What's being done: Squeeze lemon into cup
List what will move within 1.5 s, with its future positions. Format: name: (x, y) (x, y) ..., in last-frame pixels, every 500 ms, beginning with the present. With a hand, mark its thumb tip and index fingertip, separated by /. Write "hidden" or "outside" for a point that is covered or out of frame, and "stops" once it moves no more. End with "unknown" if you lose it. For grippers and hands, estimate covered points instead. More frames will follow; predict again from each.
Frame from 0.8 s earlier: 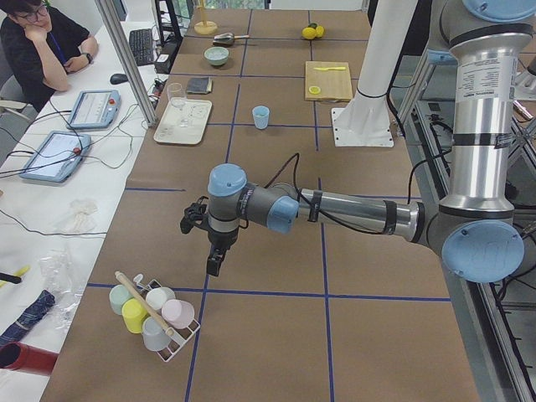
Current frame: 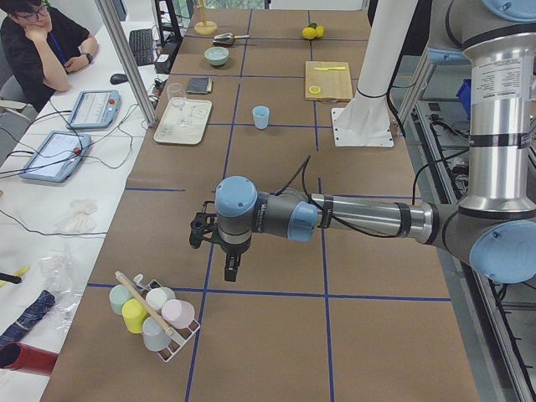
human hand on the left: (26, 27)/(39, 26) (26, 28)/(39, 27) (19, 31)/(29, 27) (15, 33)/(23, 28)

